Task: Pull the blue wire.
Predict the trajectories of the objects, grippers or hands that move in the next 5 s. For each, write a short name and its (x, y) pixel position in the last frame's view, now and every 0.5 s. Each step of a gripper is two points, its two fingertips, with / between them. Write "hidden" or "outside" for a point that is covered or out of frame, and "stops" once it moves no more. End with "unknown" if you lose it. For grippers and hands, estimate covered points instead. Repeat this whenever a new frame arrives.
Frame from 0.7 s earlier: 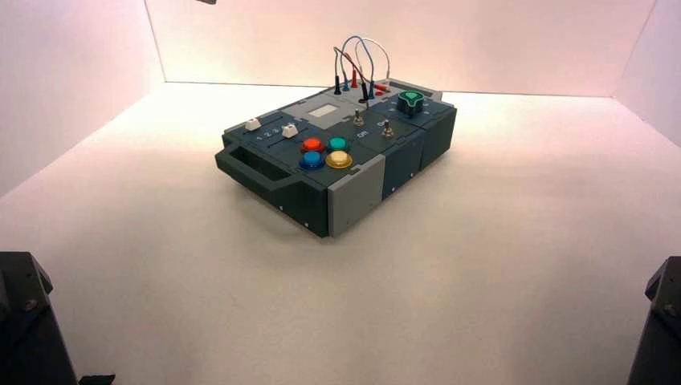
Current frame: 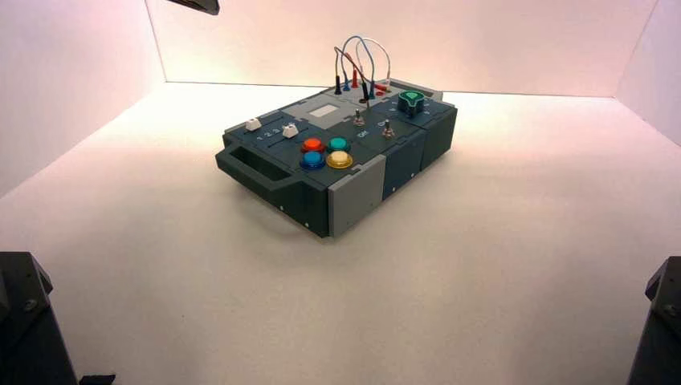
robot's left gripper: (211, 6)/(211, 6) outside outside outside (264, 9)/(264, 9) stops
robot's right gripper: outside outside (499, 3)/(540, 2) (452, 19)/(488, 16) (439, 44)/(472, 39) (402, 54)/(432, 49) (385, 63)/(413, 61) (375, 72)/(402, 70) (370, 78)/(397, 76) (363, 80)/(389, 78) (370, 87)/(383, 86)

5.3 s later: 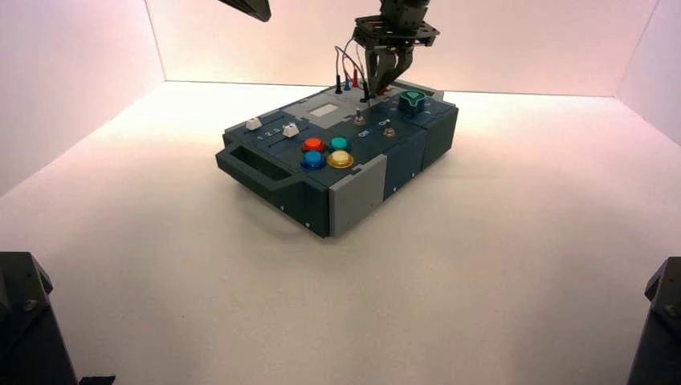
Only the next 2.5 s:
robot's left gripper: (261, 11)/(261, 11) (261, 11)/(261, 11) (261, 12)/(261, 12) (261, 12)/(261, 12) (261, 13)/(261, 13) (263, 25)/(263, 25)
robot's right gripper: (377, 87)/(380, 87) (377, 74)/(378, 74) (382, 77)/(383, 77) (375, 69)/(396, 67) (384, 56)/(408, 55) (407, 57)/(432, 54)

